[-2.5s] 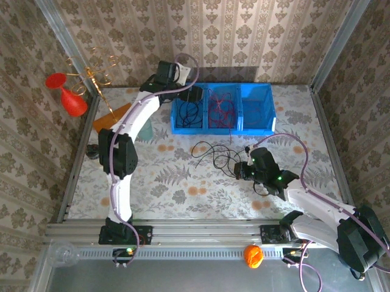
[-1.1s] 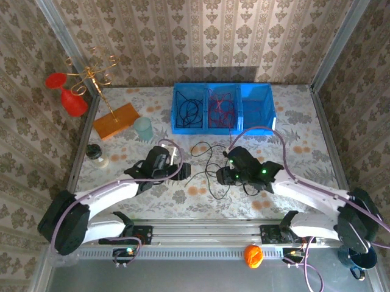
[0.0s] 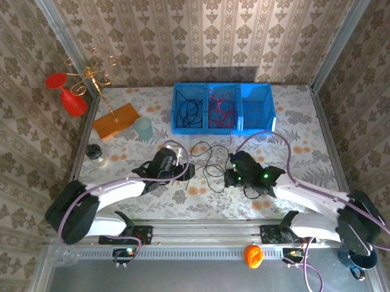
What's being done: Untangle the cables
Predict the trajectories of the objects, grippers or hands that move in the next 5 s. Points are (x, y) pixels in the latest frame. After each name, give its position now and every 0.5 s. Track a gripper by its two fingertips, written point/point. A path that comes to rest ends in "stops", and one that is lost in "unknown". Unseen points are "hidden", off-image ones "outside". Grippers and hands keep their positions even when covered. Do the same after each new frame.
black cable: (210, 176) (211, 155) (197, 134) (191, 125) (189, 121) (204, 114) (196, 119) (193, 115) (190, 110) stops
robot's left gripper: (182, 167)/(194, 168) (173, 153)/(186, 159) (182, 154)/(197, 162) (188, 153)/(201, 162) (199, 155)/(207, 160) (202, 151)/(202, 151) (192, 121)/(192, 121) (187, 91)/(187, 91) (189, 97)/(196, 96) (180, 103)/(189, 103) (178, 97)/(188, 97)
robot's right gripper: (227, 175)/(227, 175) (224, 138)/(225, 138) (218, 114)/(218, 114) (208, 104)/(209, 103) (208, 100)/(209, 100) (236, 103)/(236, 103) (219, 116)/(219, 116) (202, 103)/(203, 103) (200, 103)/(202, 103) (200, 96)/(203, 96) (195, 114)/(204, 113)

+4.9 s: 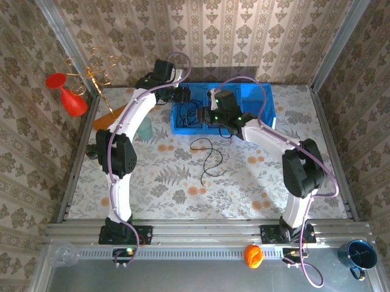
robot's left gripper: (178, 96)/(188, 97) (179, 97)/(188, 98) (175, 104)/(184, 104) (176, 101)/(185, 102) (175, 103)/(184, 103) (169, 114)/(182, 114) (174, 138)/(187, 142) (172, 143)/(185, 146) (183, 161)/(195, 164) (202, 163)/(211, 168) (203, 167)/(204, 167)
robot's right gripper: (199, 112)/(207, 112) (181, 113)/(185, 112) (186, 112)/(188, 111) (182, 111)/(192, 108) (187, 113)/(188, 113) (197, 94)/(198, 94) (187, 94)/(190, 94) (195, 93)/(204, 92) (228, 148)/(238, 147) (234, 158)/(247, 157) (239, 157)/(251, 156)

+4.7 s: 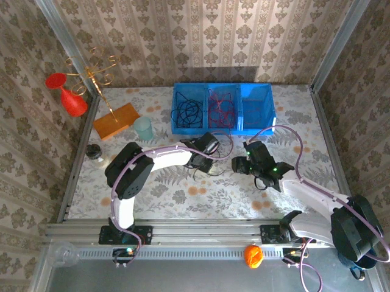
black cable: (207, 160) (203, 165) (194, 151) (189, 127) (188, 107) (194, 105) (195, 98) (194, 80) (206, 93) (204, 97) (197, 99)
robot's left gripper: (203, 164)/(207, 166) (203, 167)/(203, 167) (188, 160)/(189, 161) (179, 136)/(179, 136) (182, 97)/(182, 98) (187, 103)/(187, 103) (184, 95)/(184, 95) (182, 74)/(183, 75) (198, 81)/(198, 82) (209, 135)/(209, 135) (186, 118)/(186, 118)
robot's right gripper: (236, 160)/(249, 160) (240, 156)/(252, 156) (241, 156)/(253, 155) (241, 155)/(253, 154) (241, 153)/(254, 153) (245, 154)/(257, 154) stops

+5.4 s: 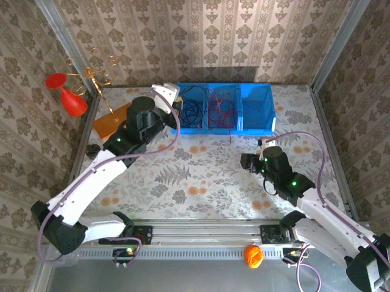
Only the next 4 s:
black cable: (192, 100) (185, 108) (191, 116) (196, 122) stops
robot's left gripper: (179, 99)/(179, 99) (174, 86)/(174, 86) (184, 100)/(184, 100) (183, 102)/(202, 108) (159, 109)/(183, 119) (125, 149)/(148, 151) (117, 145)/(138, 144) (118, 136)/(139, 136) (118, 136)/(139, 137)
robot's right gripper: (245, 154)/(258, 153) (245, 154)/(257, 154) (245, 155)/(258, 155) (243, 156)/(262, 156) (245, 140)/(268, 140) (247, 148)/(270, 143) (266, 139)/(289, 137) (258, 136)/(279, 134) (259, 134)/(280, 133)

